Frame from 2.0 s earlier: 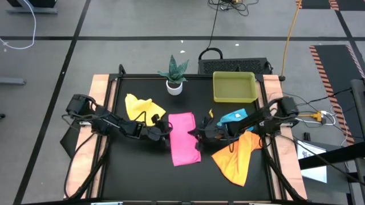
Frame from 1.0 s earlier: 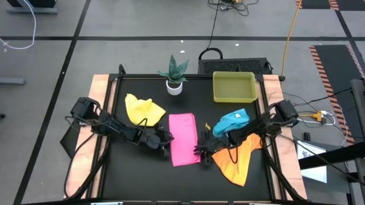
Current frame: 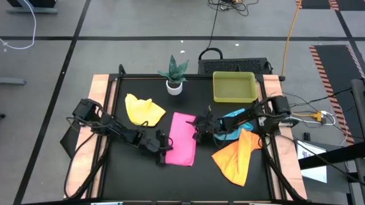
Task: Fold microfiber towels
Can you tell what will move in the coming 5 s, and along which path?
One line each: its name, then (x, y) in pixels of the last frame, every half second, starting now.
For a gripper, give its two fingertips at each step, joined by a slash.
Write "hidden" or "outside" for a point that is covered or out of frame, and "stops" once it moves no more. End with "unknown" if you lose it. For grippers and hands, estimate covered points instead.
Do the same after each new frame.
pink microfiber towel: (182, 139) (181, 141) (181, 142) (181, 144) (181, 144) (181, 144) (180, 145) (180, 145) stops
left gripper: (173, 149)/(172, 147) (168, 152)/(167, 143) (164, 154)/(162, 139) (161, 157)/(157, 139) (161, 155)/(156, 138) (160, 153)/(157, 140) (159, 153)/(157, 147) (159, 145)/(158, 142) (157, 139)/(157, 137) (157, 139)/(157, 137) (152, 142)/(151, 141)
right gripper: (186, 123)/(186, 121) (191, 133)/(190, 130) (196, 143)/(194, 139) (200, 147)/(200, 142) (203, 147)/(203, 142) (205, 153)/(205, 147) (207, 156)/(207, 150) (207, 155)/(207, 148) (206, 150)/(204, 143) (205, 148)/(205, 146) (200, 141)/(200, 139)

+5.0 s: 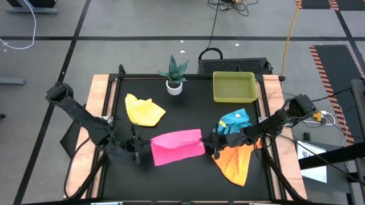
left gripper: (152, 142)/(151, 141) (152, 151)/(150, 145) (153, 159)/(149, 149) (154, 168)/(148, 153) (156, 158)/(153, 148) (159, 149)/(157, 143) (160, 153)/(157, 140) (162, 158)/(158, 140) (163, 158)/(158, 140) (162, 157)/(157, 141) (158, 145)/(156, 143)
right gripper: (200, 141)/(200, 139) (201, 144)/(201, 142) (202, 148)/(202, 146) (204, 152)/(203, 149) (203, 151)/(199, 144) (202, 151)/(196, 139) (205, 152)/(196, 139) (203, 150)/(200, 144) (204, 148)/(204, 146) (205, 146)/(205, 144) (201, 136)/(201, 134)

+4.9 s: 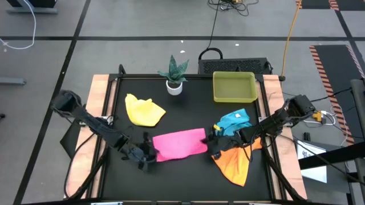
pink microfiber towel: (180, 145) (178, 135) (178, 140) (178, 141) (178, 143) (178, 144) (179, 146) (177, 149) (177, 149) (177, 153) (175, 158)
left gripper: (159, 152)/(157, 150) (151, 119)/(151, 117) (152, 135)/(152, 133) (156, 145)/(156, 143) (157, 150)/(156, 148) (156, 154)/(155, 152) (156, 158)/(155, 156) (154, 160)/(149, 147) (156, 149)/(155, 145) (157, 157)/(156, 152) (158, 169)/(157, 166)
right gripper: (201, 142)/(201, 140) (202, 112)/(202, 110) (201, 131)/(201, 129) (201, 135)/(201, 133) (202, 139)/(202, 137) (204, 144)/(204, 142) (205, 149)/(205, 147) (206, 154)/(206, 152) (201, 149)/(201, 142) (199, 146)/(199, 139) (196, 145)/(196, 137)

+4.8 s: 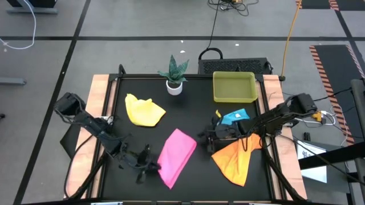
pink microfiber towel: (176, 158) (173, 157) (175, 149) (173, 149) (169, 154) (169, 153) (174, 144) (180, 145) (185, 153) (185, 152) (185, 149)
left gripper: (161, 169)/(160, 166) (154, 170)/(153, 167) (152, 166)/(151, 157) (157, 164)/(156, 157) (160, 168)/(159, 165) (161, 155)/(161, 152) (163, 138)/(162, 134) (170, 129)/(169, 125) (177, 125)/(176, 115) (180, 132)/(177, 119) (180, 142)/(177, 130)
right gripper: (201, 143)/(198, 135) (190, 147)/(192, 141) (184, 136)/(186, 134) (186, 130)/(186, 127) (185, 135)/(184, 129) (184, 153)/(180, 148) (184, 146)/(177, 141) (189, 154)/(189, 152) (193, 166)/(193, 163) (194, 165)/(191, 161) (195, 168)/(192, 163)

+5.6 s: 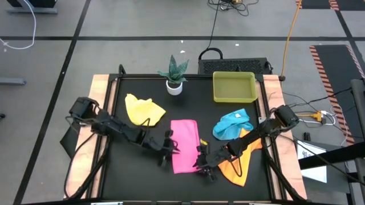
left gripper: (180, 153)/(177, 142) (178, 170)/(179, 162) (173, 175)/(178, 165) (173, 172)/(176, 161) (173, 168)/(175, 159) (175, 170)/(177, 160) (176, 171)/(178, 161) (175, 173)/(178, 163) (173, 172)/(176, 162) (173, 168)/(175, 157) (175, 167)/(176, 156)
right gripper: (197, 171)/(193, 166) (196, 172)/(197, 166) (195, 168)/(194, 163) (195, 163)/(193, 158) (196, 164)/(193, 157) (196, 166)/(193, 159) (197, 169)/(193, 161) (194, 167)/(192, 160) (190, 160)/(192, 156) (190, 155)/(192, 152) (192, 155)/(194, 151)

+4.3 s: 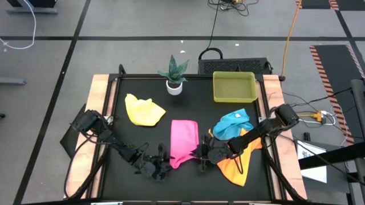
pink microfiber towel: (185, 142) (185, 142) (185, 142) (185, 142) (185, 141) (185, 141) (189, 152) (191, 150) (192, 147) (191, 149) (192, 154)
left gripper: (173, 169)/(175, 158) (174, 168)/(175, 157) (175, 167)/(176, 155) (178, 166)/(177, 155) (180, 166)/(179, 154) (177, 162)/(177, 155) (176, 168)/(176, 165) (178, 155)/(178, 152) (182, 141)/(182, 139) (182, 153)/(180, 141) (182, 154)/(181, 144)
right gripper: (189, 155)/(191, 152) (191, 155)/(193, 152) (193, 154)/(196, 151) (195, 154)/(197, 150) (194, 154)/(197, 151) (195, 158)/(198, 155) (199, 170)/(200, 168) (202, 159)/(203, 156) (202, 145)/(203, 143) (202, 158)/(205, 154) (200, 163)/(202, 159)

